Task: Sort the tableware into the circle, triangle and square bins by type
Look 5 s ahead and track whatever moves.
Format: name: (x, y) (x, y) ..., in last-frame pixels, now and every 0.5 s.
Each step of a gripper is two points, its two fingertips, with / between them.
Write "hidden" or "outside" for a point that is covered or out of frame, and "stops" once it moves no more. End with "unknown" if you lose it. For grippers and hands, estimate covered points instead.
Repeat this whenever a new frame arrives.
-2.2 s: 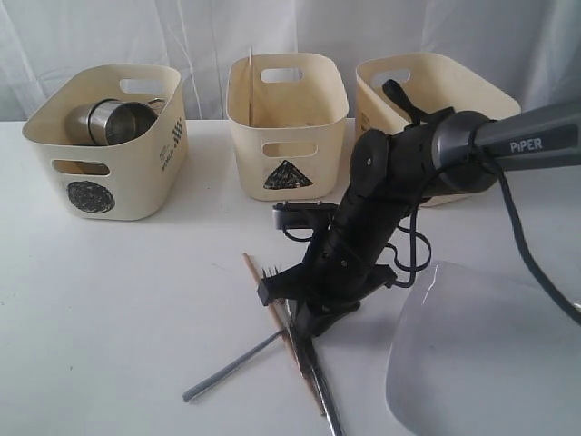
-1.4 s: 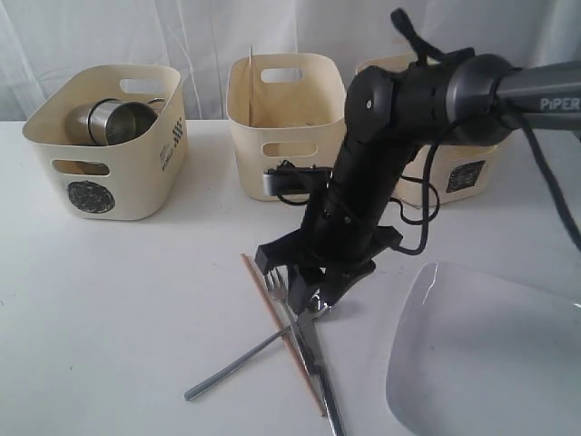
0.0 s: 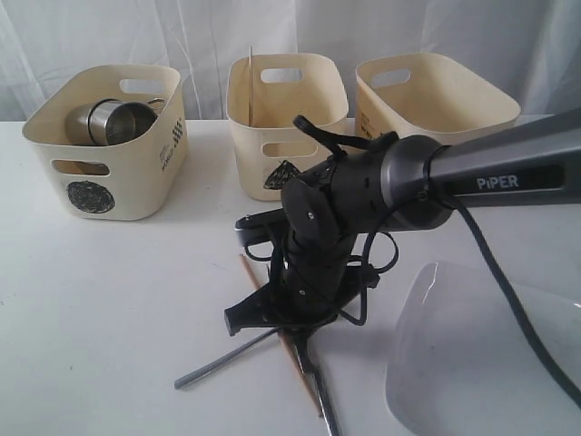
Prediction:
metal fork: (290, 319) (287, 318) (288, 311) (290, 308) (290, 307) (290, 305) (280, 279) (271, 227) (287, 136) (298, 61) (293, 73)
robot's right gripper: (293, 349)/(303, 345) (293, 339)/(299, 336) (287, 314)/(287, 314) (280, 323)/(291, 317) (267, 289)/(300, 276) (261, 291)/(287, 280) (261, 282)/(280, 274) (240, 214)/(261, 208) (248, 84)/(269, 88) (306, 16)/(323, 26) (289, 61)/(306, 64)

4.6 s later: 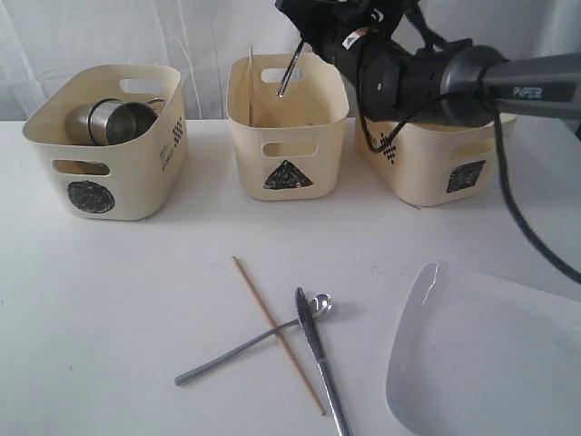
metal fork: (298, 52) (292, 78) (295, 139) hidden hidden hidden hidden (295, 152) stops
long metal spoon: (254, 342) (254, 342) (254, 342) (254, 342) (254, 342) (254, 342) (249, 330) (195, 197) (263, 121) (261, 62) (263, 106)
metal table knife: (322, 365) (322, 365) (322, 365) (322, 365) (322, 365) (322, 365) (321, 367) (308, 374) (313, 373) stops
wooden chopstick: (279, 335) (279, 335) (279, 335) (279, 335) (279, 335) (279, 335) (280, 336) (223, 350) (101, 329) (69, 295) (63, 288)
robot's right gripper: (306, 15)/(323, 25) (288, 59)/(307, 63) (286, 90)/(306, 90) (259, 254)/(259, 254) (257, 342)/(252, 309) (275, 356)/(266, 325) (264, 337)/(263, 332) (210, 207)/(210, 202) (262, 127)/(266, 123) (262, 65)/(266, 65) (276, 40)/(291, 39)

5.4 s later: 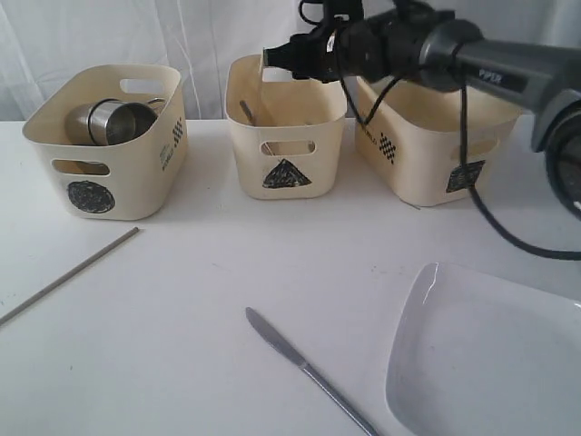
metal table knife: (313, 373) (313, 373) (313, 373) (313, 374) (310, 375) (295, 365) (277, 350) (276, 348) (276, 348) (272, 355) (265, 363)
robot's right gripper: (296, 68)/(325, 66) (367, 338)/(367, 338) (293, 370)/(323, 344) (321, 411)/(347, 379) (310, 404)/(328, 381) (301, 384)/(307, 377) (278, 357)/(284, 350) (272, 361)/(290, 344) (278, 367)/(291, 354) (280, 391)/(287, 382) (274, 392)/(282, 384)

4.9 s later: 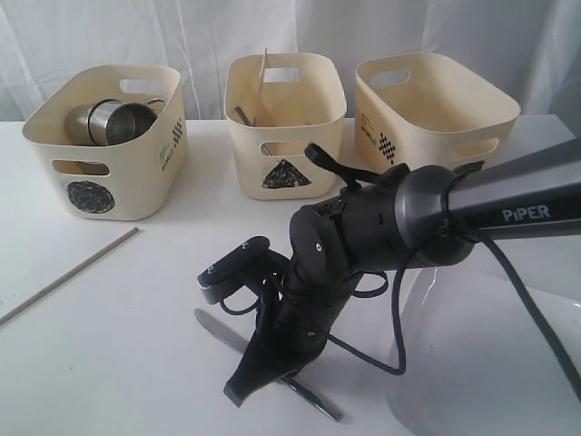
metal table knife: (267, 365) (255, 354) (224, 291) (258, 80) (276, 51) (291, 63) (281, 143) hidden hidden (281, 143) (281, 143)
wooden chopstick: (256, 114) (256, 114) (256, 114) (256, 114) (256, 114) (262, 114) (286, 116) stops
robot's right gripper: (276, 395)/(283, 387) (258, 366)/(265, 359) (226, 301)/(235, 295) (256, 90)/(260, 96) (273, 56)/(277, 60) (282, 56)/(296, 65) (251, 64)/(253, 65) (237, 212)/(237, 212) (135, 260)/(136, 259) (47, 244)/(76, 224) (69, 254)/(92, 243)

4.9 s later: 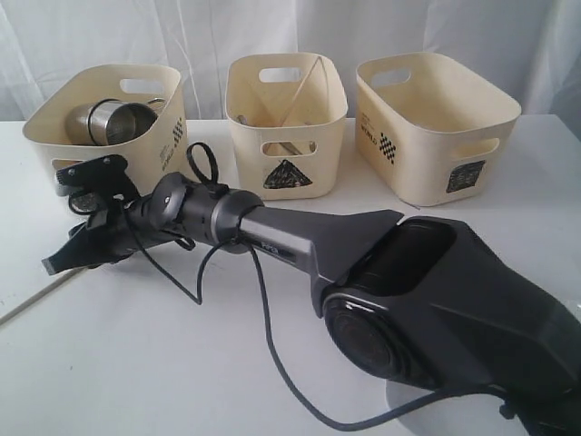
wooden chopstick: (58, 282) (58, 282) (70, 290) (68, 321) (75, 323) (77, 318) (85, 290) (104, 188) (228, 100) (256, 58) (261, 61)
robot's right gripper: (64, 253)/(86, 242) (67, 288)/(88, 276) (64, 274)/(86, 266) (62, 265)/(77, 247) (104, 324)/(111, 288) (128, 332)/(130, 309) (144, 307)/(145, 303) (124, 202)/(128, 198) (252, 111)/(256, 108) (259, 54)/(262, 51) (265, 71)/(268, 68)

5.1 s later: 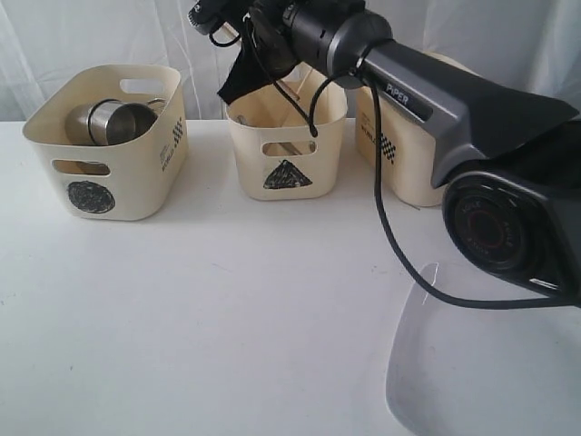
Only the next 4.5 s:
wooden chopstick: (262, 62) (264, 117) (275, 141) stops
white square plate: (501, 365) (501, 365) (501, 365) (501, 365) (501, 365) (501, 365) (501, 365) (493, 366) (470, 371) (462, 373)
robot's right gripper: (266, 69)/(269, 67) (283, 97)/(299, 81) (331, 86)/(332, 86) outside outside (559, 260)/(576, 267) outside (555, 328)/(575, 326) (547, 336)/(553, 333) (528, 332)/(538, 325)

